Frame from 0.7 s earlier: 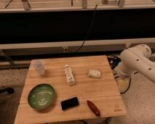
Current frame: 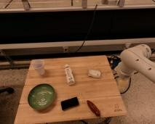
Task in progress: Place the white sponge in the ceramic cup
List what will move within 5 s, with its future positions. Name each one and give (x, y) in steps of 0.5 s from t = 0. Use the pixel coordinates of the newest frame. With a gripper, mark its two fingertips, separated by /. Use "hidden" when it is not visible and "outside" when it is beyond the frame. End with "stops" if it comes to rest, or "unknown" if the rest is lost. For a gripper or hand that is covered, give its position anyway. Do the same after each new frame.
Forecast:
robot's right gripper: (120, 89)/(115, 72) (120, 89)/(115, 72) (120, 89)/(115, 72) (117, 82)/(111, 66) (114, 80)/(109, 65) (112, 79)/(106, 65) (107, 78)/(101, 64) (101, 78)/(95, 65) (97, 78)/(91, 65) (95, 78)/(89, 66) (95, 78)/(89, 67)

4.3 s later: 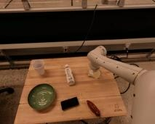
robot's right gripper: (96, 78)/(89, 66) (96, 78)/(89, 66) (96, 79)/(89, 67) (96, 79)/(89, 68) (96, 79)/(89, 68) (97, 79)/(90, 68) (98, 79)/(90, 68) (98, 80)/(91, 69) (98, 79)/(91, 69) stops

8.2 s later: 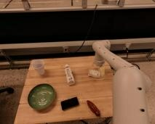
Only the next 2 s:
robot's right gripper: (102, 77)/(93, 68) (101, 78)/(93, 69) (101, 80)/(92, 70) (98, 78)/(94, 74) (96, 75)/(96, 74)

